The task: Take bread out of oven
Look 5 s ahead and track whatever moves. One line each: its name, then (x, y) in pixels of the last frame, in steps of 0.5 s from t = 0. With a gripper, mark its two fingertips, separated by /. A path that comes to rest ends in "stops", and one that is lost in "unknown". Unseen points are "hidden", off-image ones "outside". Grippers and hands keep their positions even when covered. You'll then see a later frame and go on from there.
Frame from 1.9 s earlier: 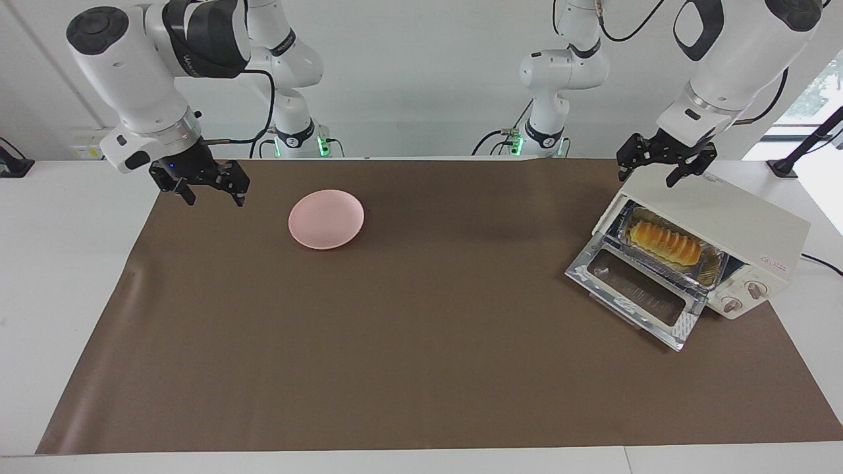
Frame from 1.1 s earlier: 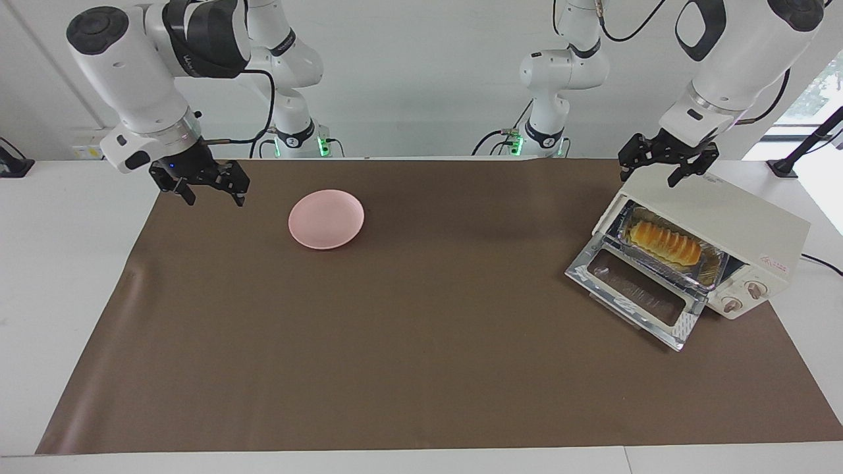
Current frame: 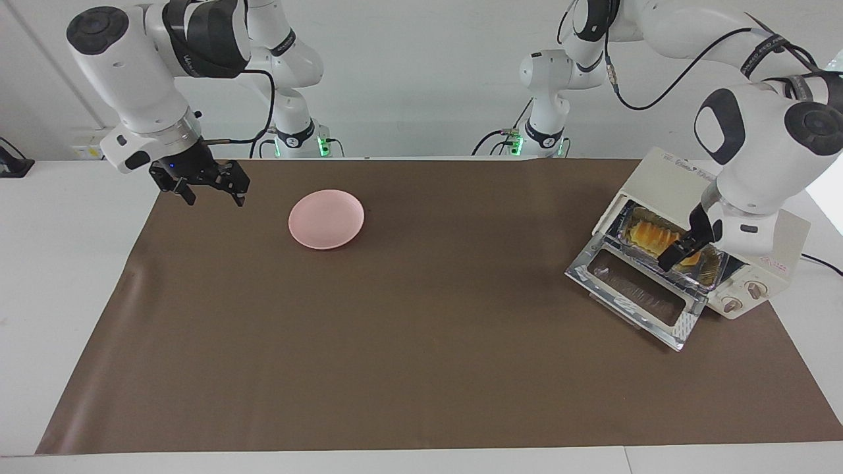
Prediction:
ridged golden bread loaf: (665, 242) (665, 242) (665, 242) (665, 242) (665, 253) (641, 279) (550, 272) (478, 267) (431, 271) (419, 277) (418, 280)
aluminium foil tray: (670, 246) (670, 246) (670, 246) (670, 246) (671, 256) (642, 279) (552, 271) (478, 266) (427, 272) (414, 279) (411, 280)
robot's left gripper: (666, 266)/(699, 244) (658, 283)/(674, 253) (643, 282)/(659, 253) (640, 288)/(658, 260) (646, 279)/(650, 274) (621, 294)/(622, 294) (499, 281)/(500, 281) (427, 263)/(427, 263) (396, 273)/(396, 273) (385, 278)/(386, 278) (377, 280)/(392, 280)

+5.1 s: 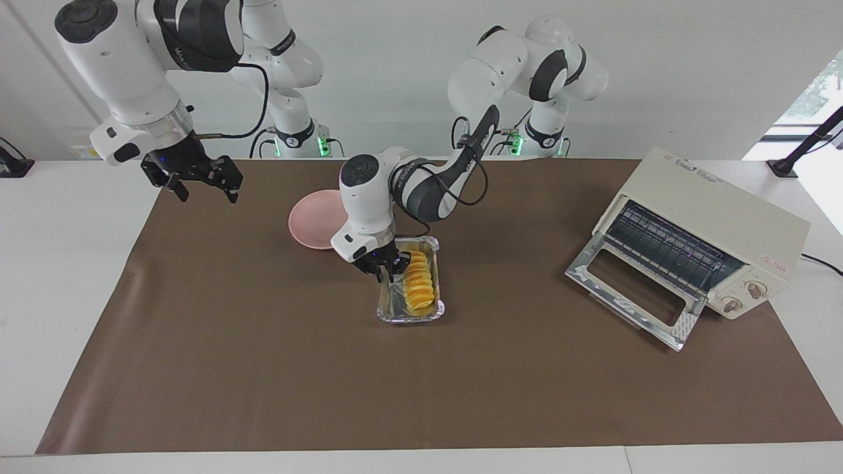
ridged golden bread loaf: (418, 280) (418, 280) (418, 280) (418, 280) (418, 280) (398, 286) (353, 297) (307, 302) (312, 302) stops
aluminium foil tray: (411, 280) (411, 280) (411, 280) (411, 280) (411, 280) (391, 285) (343, 297) (293, 302) (299, 302) stops
robot's left gripper: (375, 280)/(394, 280) (406, 271)/(447, 264) (576, 236)/(618, 226) (614, 186)/(658, 183) (631, 173)/(674, 174) stops
robot's right gripper: (187, 197)/(233, 199) (218, 204)/(264, 202) (304, 246)/(346, 242) (356, 267)/(394, 264) (361, 274)/(391, 273) (378, 277)/(380, 277) (313, 288)/(314, 288) (273, 290)/(273, 290) (278, 291)/(283, 291) (269, 280)/(304, 276) (288, 287)/(325, 284)

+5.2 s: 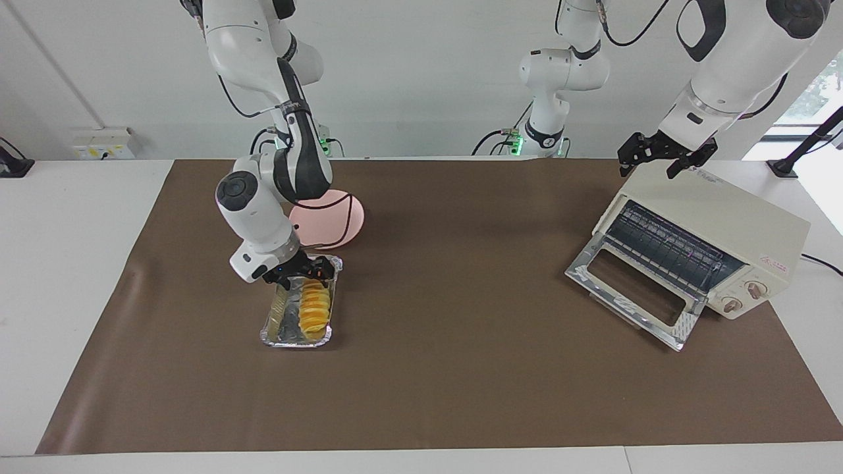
ridged golden bread loaf: (315, 303) (315, 303) (312, 298) (309, 274) (310, 225) (329, 207) (327, 216) stops
robot's right gripper: (289, 287)/(324, 285) (300, 288)/(319, 287) (309, 288)/(314, 288) (300, 255)/(303, 254) (310, 194)/(312, 194) (325, 191)/(328, 191) (326, 200)/(328, 200) (318, 200)/(335, 201) (258, 177)/(298, 176) (193, 183)/(241, 182) (194, 179)/(241, 178)

